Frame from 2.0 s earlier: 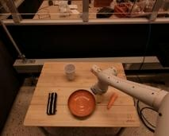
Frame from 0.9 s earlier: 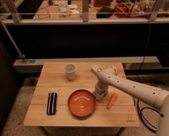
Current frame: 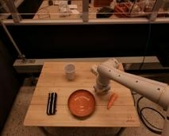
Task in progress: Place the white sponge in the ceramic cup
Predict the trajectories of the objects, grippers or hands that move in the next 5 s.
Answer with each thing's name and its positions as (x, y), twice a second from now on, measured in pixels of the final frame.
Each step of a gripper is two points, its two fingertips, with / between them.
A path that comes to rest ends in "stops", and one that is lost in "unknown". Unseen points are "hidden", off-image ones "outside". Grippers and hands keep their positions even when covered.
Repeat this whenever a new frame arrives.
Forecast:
white and blue sponge: (102, 89) (103, 84) (101, 80) (98, 77) (91, 74) (86, 71) (82, 69) (80, 68) (78, 68) (77, 67) (77, 67)
robot's right gripper: (99, 92)/(98, 90) (98, 88)/(98, 86) (96, 84)/(96, 82) (92, 82)/(92, 80) (87, 79)/(86, 77) (82, 76)/(81, 74) (78, 74)/(78, 72) (76, 73)/(76, 71) (75, 72)/(74, 71) stops

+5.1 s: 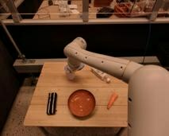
white and blue sponge: (77, 67) (76, 67) (75, 67) (74, 67) (74, 67) (74, 67) (74, 67) (73, 67) stops

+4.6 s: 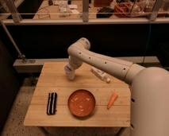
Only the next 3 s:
robot's right gripper: (74, 70)/(73, 68) (74, 69)/(73, 68) (74, 71)/(72, 66) (75, 72)/(70, 65) (75, 72)/(70, 65) stops

